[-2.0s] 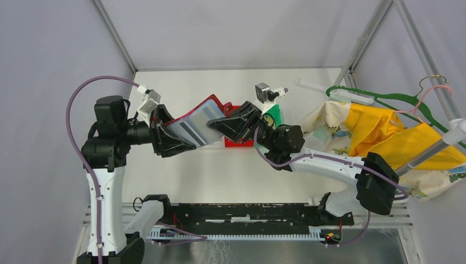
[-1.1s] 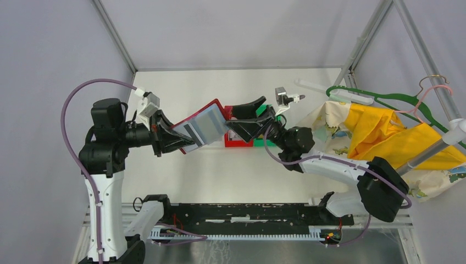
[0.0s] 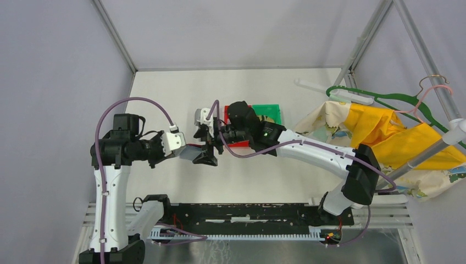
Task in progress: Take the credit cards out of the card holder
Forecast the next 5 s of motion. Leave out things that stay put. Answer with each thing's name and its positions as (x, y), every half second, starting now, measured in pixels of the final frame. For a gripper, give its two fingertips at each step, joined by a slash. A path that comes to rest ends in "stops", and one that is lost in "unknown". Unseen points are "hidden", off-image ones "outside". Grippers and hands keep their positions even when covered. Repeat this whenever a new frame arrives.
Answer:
red card holder: (192, 152) (192, 151) (192, 151) (193, 148) (196, 143) (199, 145) (199, 146) (197, 145) (199, 142) (201, 140) (200, 136)
robot's left gripper: (174, 153)/(174, 155) (174, 154)/(174, 155) (175, 152)/(176, 155) (180, 146)/(183, 156) (191, 141)/(192, 144) (195, 138)/(195, 144) (193, 134)/(194, 138) (194, 137)/(194, 140) (196, 139)/(195, 141) (196, 140)/(196, 145) (196, 137)/(196, 138)
robot's right gripper: (194, 161)/(194, 137) (190, 157)/(190, 141) (184, 151)/(184, 150) (191, 154)/(191, 153) (194, 145)/(194, 144) (199, 144)/(199, 144) (199, 145)/(199, 145) (200, 146)/(199, 146) (202, 145)/(202, 145) stops

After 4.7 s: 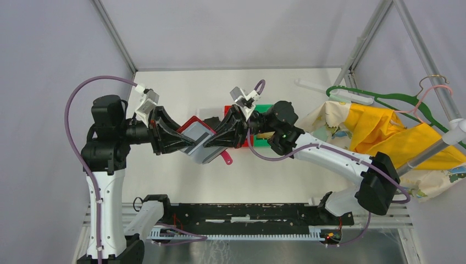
red card holder: (201, 139) (200, 133) (199, 127) (198, 123) (197, 121) (195, 125) (193, 128) (194, 128) stops
silver card with black stripe: (205, 147) (203, 140) (202, 133) (201, 129) (200, 128) (198, 132) (196, 135) (197, 136) (198, 137) (201, 138) (202, 138)
robot's left gripper: (196, 137)/(196, 141) (195, 136)/(195, 137) (191, 123)/(192, 124) (192, 117)/(192, 118) (192, 119)/(193, 120) (193, 121)/(194, 123) (194, 128)/(196, 134) stops
robot's right gripper: (203, 142)/(203, 142) (204, 146)/(201, 136) (225, 117)/(225, 100) (201, 137)/(199, 127) (198, 133)/(196, 127) (194, 132)/(193, 130) (192, 134)/(192, 134) (194, 136)/(194, 136) (198, 138)/(197, 134) (199, 132)/(199, 132) (200, 133)/(200, 133)

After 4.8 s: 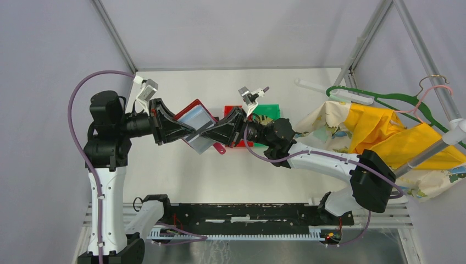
robot's right gripper: (200, 131)/(200, 131) (197, 136)/(197, 136) (197, 136)/(197, 136) (199, 137)/(199, 137) (199, 138)/(198, 135) (198, 135)/(197, 131) (201, 131)/(201, 131) (203, 133)/(203, 133) (203, 133)/(203, 133) (204, 135)/(203, 133) (222, 130)/(226, 111)

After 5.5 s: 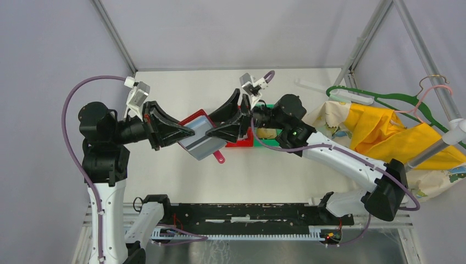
red card holder: (202, 135) (200, 135) (206, 144) (204, 147) (203, 140) (204, 129) (204, 127) (203, 127) (203, 127) stops
silver card with black stripe: (206, 145) (208, 143) (213, 150) (210, 153) (211, 144) (212, 132) (212, 129) (212, 130) (211, 130) stops
robot's left gripper: (194, 129)/(194, 130) (195, 133)/(196, 144) (196, 146)/(198, 155) (197, 151)/(197, 152) (200, 139)/(200, 140) (200, 130)/(200, 131) (200, 129)/(200, 130) (200, 130)/(200, 131) (199, 129)/(200, 130) (200, 130)/(201, 135) (201, 135)/(201, 136)
robot's right gripper: (206, 132)/(205, 118) (201, 130)/(201, 130) (204, 139)/(204, 139) (200, 146)/(200, 141) (222, 125)/(223, 113) (213, 139)/(211, 132) (207, 137)/(205, 133) (212, 133)/(211, 128) (206, 133)/(205, 129) (202, 131)/(202, 131) (205, 134)/(205, 134)

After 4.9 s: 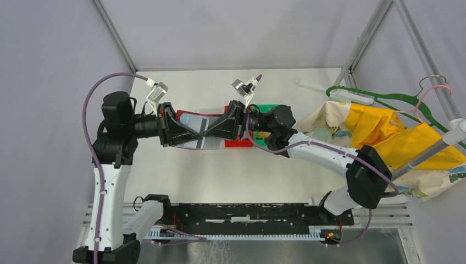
robot's right gripper: (203, 133)/(203, 133) (207, 137)/(207, 137) (210, 136)/(210, 136) (214, 136)/(214, 136) (214, 136)/(212, 132) (209, 131)/(209, 131) (201, 134)/(201, 134) (205, 137)/(205, 137) (210, 137)/(210, 137) (209, 136)/(208, 133) (202, 135)/(202, 135)

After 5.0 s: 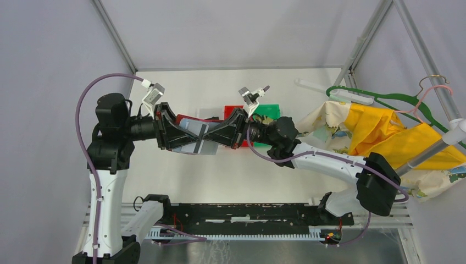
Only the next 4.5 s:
silver card with black stripe: (208, 139) (205, 139) (206, 139) (209, 140) (212, 141) (214, 140) (216, 139) (215, 137) (229, 125) (241, 118)
robot's left gripper: (199, 134)/(200, 138) (199, 136)/(199, 138) (199, 137)/(199, 139) (199, 136)/(199, 140) (199, 136)/(199, 139) (199, 136)/(199, 137) (199, 135)/(199, 136) (198, 131)/(198, 132) stops
robot's right gripper: (202, 135)/(202, 135) (199, 137)/(199, 137) (200, 137)/(200, 137) (204, 136)/(204, 136) (209, 137)/(209, 137) (211, 137)/(211, 137) (215, 137)/(215, 137) (210, 138)/(208, 136) (224, 131)/(224, 131) (248, 119)/(248, 119)

